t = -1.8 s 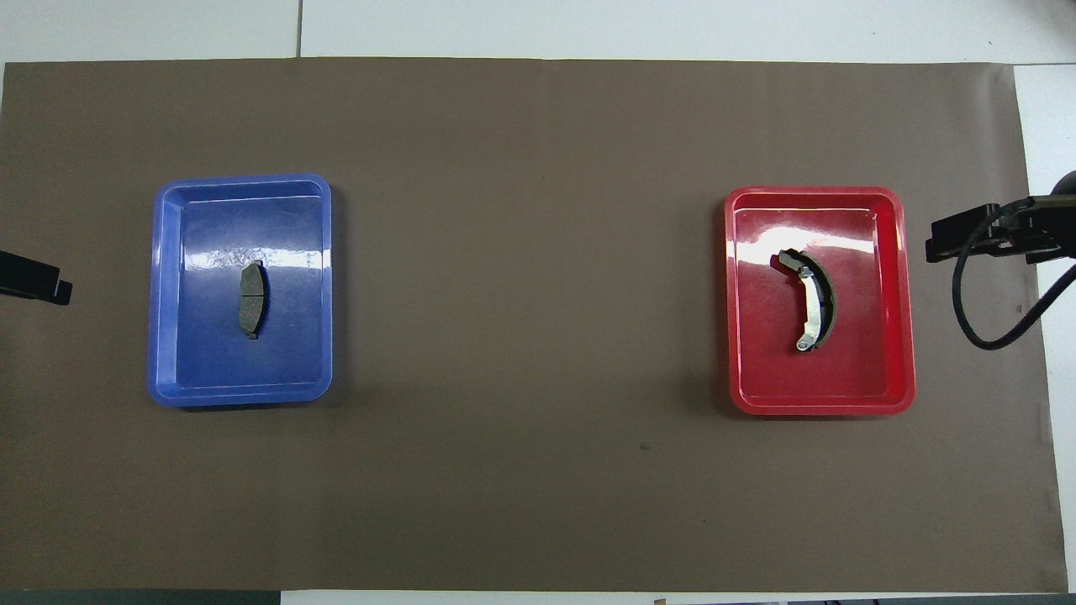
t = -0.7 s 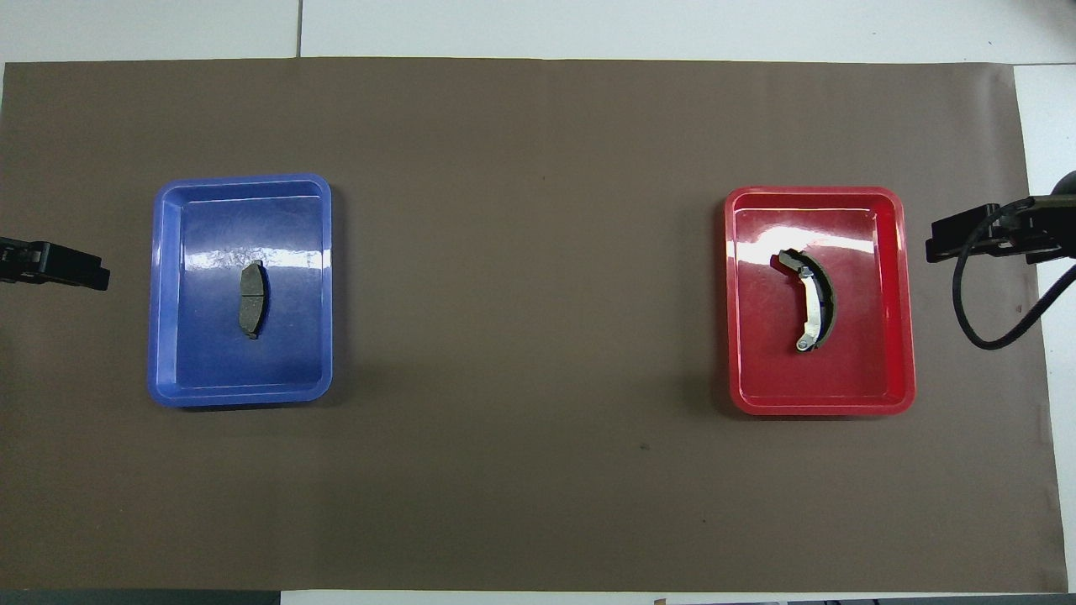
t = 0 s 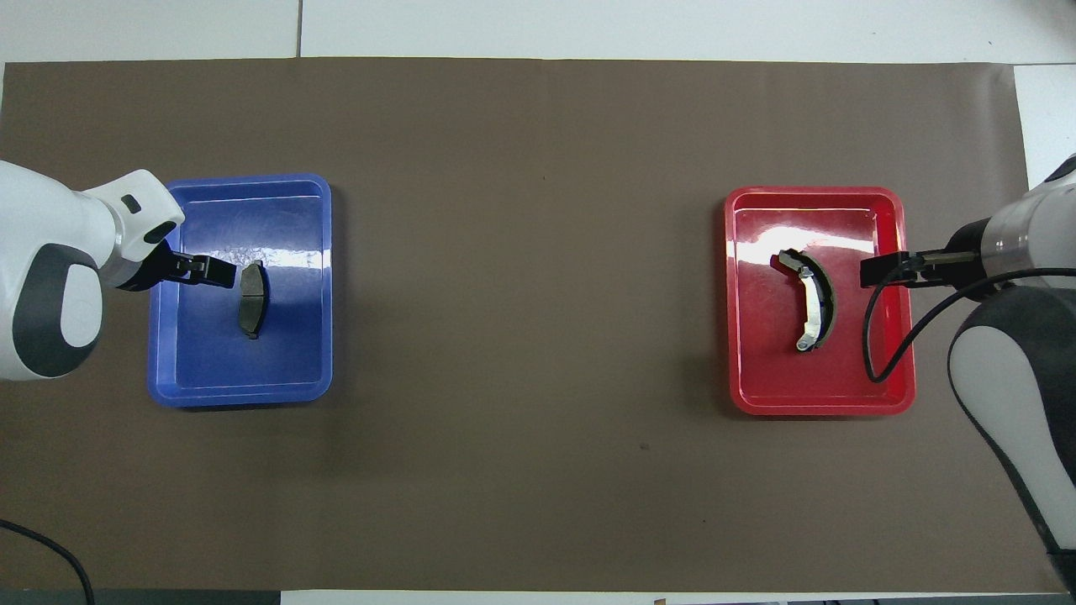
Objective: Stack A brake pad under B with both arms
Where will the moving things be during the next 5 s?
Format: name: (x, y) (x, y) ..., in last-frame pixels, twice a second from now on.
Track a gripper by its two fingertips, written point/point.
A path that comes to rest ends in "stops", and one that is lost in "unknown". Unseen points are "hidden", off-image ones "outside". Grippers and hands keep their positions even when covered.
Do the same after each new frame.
small dark grey brake pad: (252, 299) (252, 299) (252, 299) (256, 297) (269, 276) (416, 287) hidden hidden hidden (536, 311) (536, 311)
curved black and silver brake shoe: (809, 299) (809, 299) (809, 299) (809, 299) (811, 300) (820, 288) (807, 280) (772, 285) (701, 278) (618, 275) (554, 286)
robot's left gripper: (221, 275)/(155, 270) (258, 293)/(199, 292) (269, 304)/(221, 305) (264, 299)/(239, 301) (278, 276)/(251, 278) (424, 284)/(398, 287) (543, 312)/(519, 315) (563, 307)/(516, 311) (516, 290)/(456, 293) (317, 270)/(246, 265) (192, 276)/(114, 268)
robot's right gripper: (947, 274)/(869, 275) (872, 283)/(809, 289) (854, 294)/(795, 301) (851, 295)/(794, 304) (831, 300)/(805, 304) (841, 288)/(813, 292) (835, 278)/(806, 281) (797, 283)/(769, 285) (734, 274)/(705, 280) (618, 272)/(589, 275) (574, 280)/(547, 283)

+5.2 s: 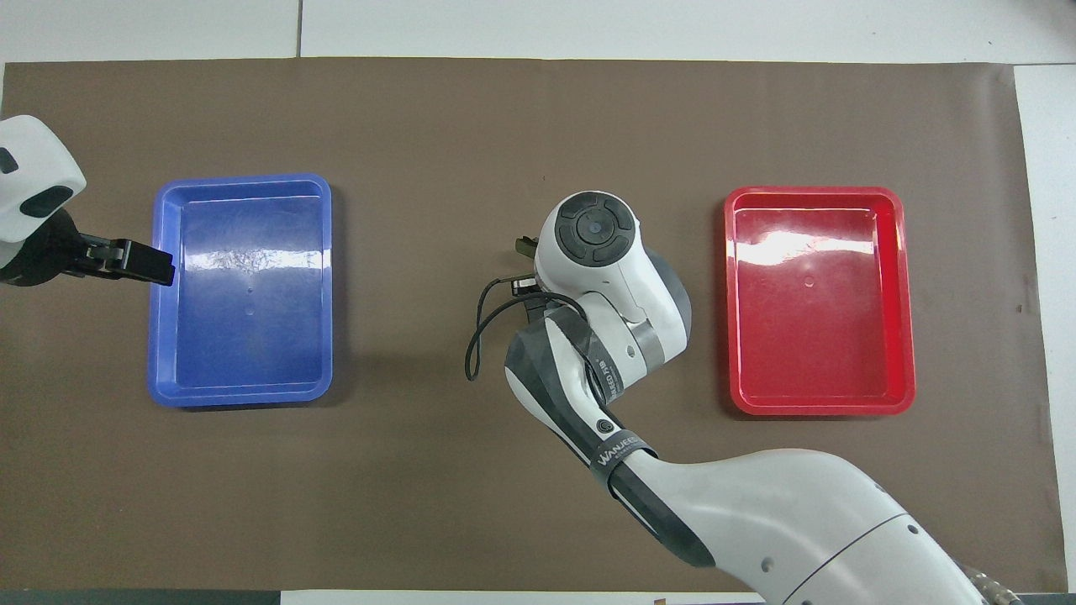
robot's left gripper: (161, 271)/(78, 265) (117, 276)/(30, 271) (92, 284)/(5, 281) (86, 286)/outside (87, 286)/(1, 282) stops
robot's right gripper: (573, 286)/(546, 289) (567, 300)/(541, 304) (567, 302)/(541, 306) (571, 302)/(545, 306) (580, 303)/(531, 311) (624, 270)/(562, 273) (820, 219)/(750, 204) (985, 260)/(901, 249) (1074, 283)/(978, 270) stops

